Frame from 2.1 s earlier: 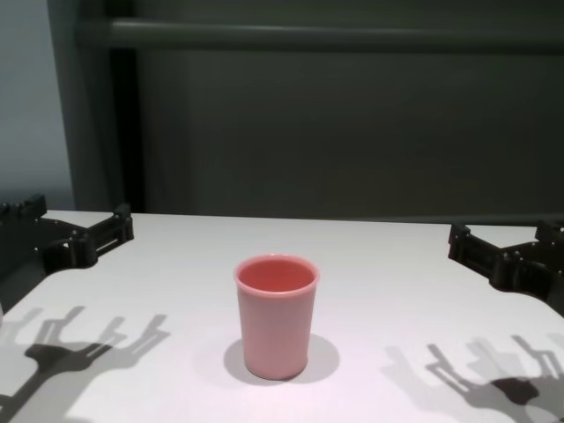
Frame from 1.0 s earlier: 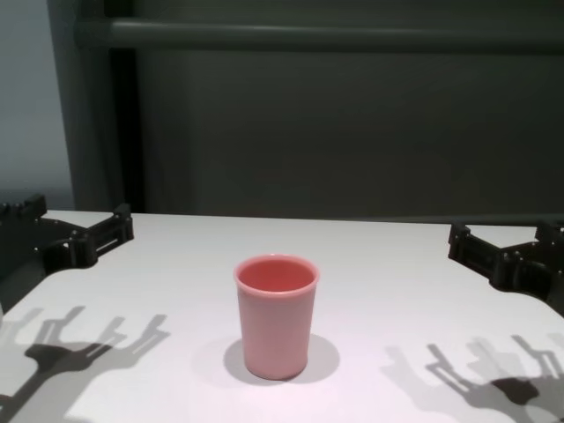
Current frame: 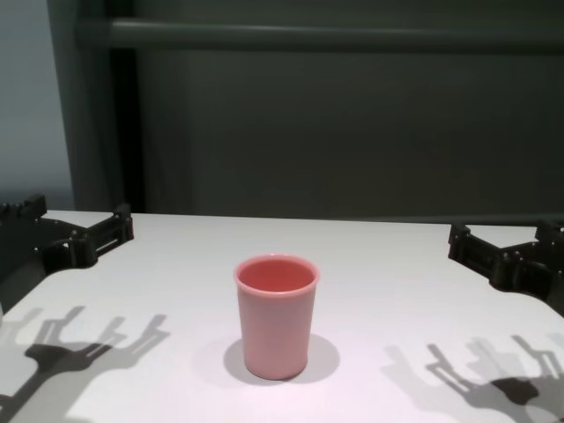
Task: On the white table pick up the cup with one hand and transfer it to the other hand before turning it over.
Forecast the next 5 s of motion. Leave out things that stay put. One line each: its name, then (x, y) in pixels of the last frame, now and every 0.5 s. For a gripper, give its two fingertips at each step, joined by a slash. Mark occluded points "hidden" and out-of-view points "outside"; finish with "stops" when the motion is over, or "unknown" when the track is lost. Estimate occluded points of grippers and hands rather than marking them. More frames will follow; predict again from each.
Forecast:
robot's left gripper: (17, 194)/(101, 203) (17, 194)/(101, 203) (17, 194)/(101, 203) (17, 194)/(101, 203) (17, 193)/(101, 203) (15, 178)/(99, 193) (13, 132)/(90, 164) (16, 67)/(79, 122) outside/(84, 66) outside/(105, 46) (148, 3)/(128, 88)

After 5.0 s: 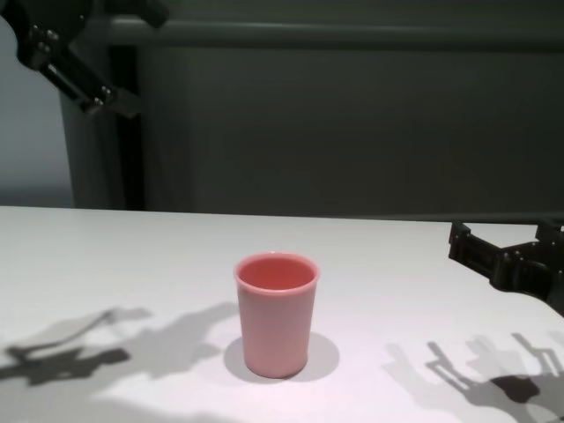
robot's left gripper: (148, 3)/(128, 88) (191, 73)/(148, 152) (216, 114)/(158, 190) (232, 147)/(166, 219) (245, 180)/(175, 249) (249, 210)/(174, 277) (252, 223)/(176, 289) (259, 227)/(185, 292) (266, 242)/(190, 305) (264, 257)/(185, 315) (268, 266)/(190, 322)

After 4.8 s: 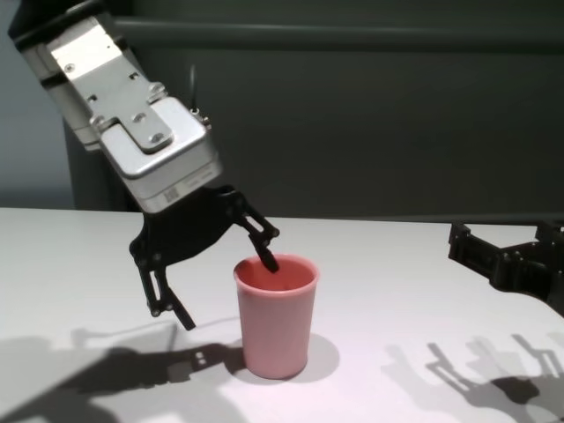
pink plastic cup: (276, 316) (276, 316) (276, 316) (276, 316) (276, 316) (277, 313) (278, 309) (285, 278) (292, 240) (305, 165) (315, 75)
robot's left gripper: (265, 263)/(186, 319) (274, 272)/(195, 329) (276, 284)/(196, 340) (276, 287)/(195, 340) (276, 290)/(208, 337) (263, 300)/(219, 330) (249, 309)/(231, 321) (252, 308)/(246, 313) (264, 271)/(259, 277) (278, 182)/(275, 188) (293, 80)/(292, 87)

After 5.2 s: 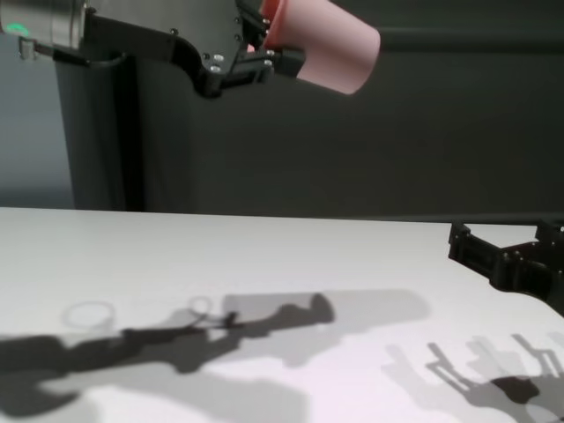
pink plastic cup: (317, 41) (324, 0) (336, 0) (347, 0) (353, 0) stops
robot's left gripper: (296, 43)/(296, 49) outside outside outside outside outside stops
robot's right gripper: (448, 218)/(529, 218) (448, 218)/(529, 218) (448, 218)/(529, 218) (448, 218)/(529, 218) (448, 218)/(529, 218) (448, 218)/(529, 218) (448, 218)/(529, 218) (447, 213)/(528, 214) (451, 147)/(528, 160) (470, 59)/(537, 92) (490, 13)/(543, 66)

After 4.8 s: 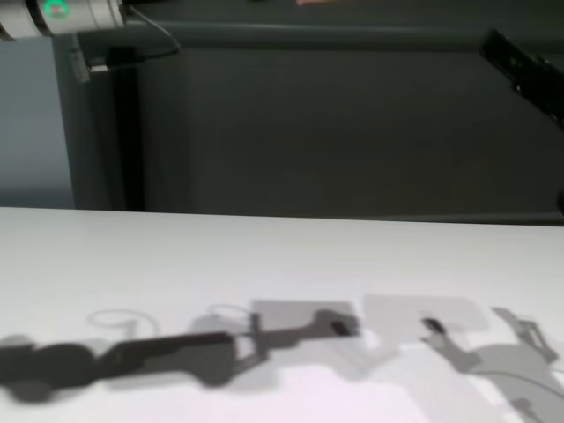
robot's right gripper: (481, 29)/(541, 74) outside/(544, 62) outside/(533, 55) outside/(514, 32) outside outside outside outside outside outside outside

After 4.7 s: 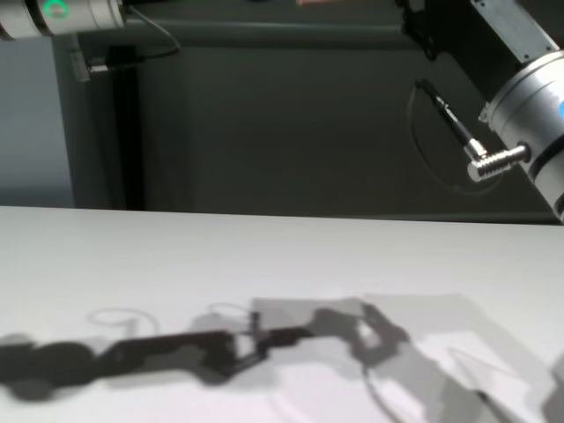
robot's left gripper: outside outside outside outside outside outside outside outside outside outside outside/(239, 7)

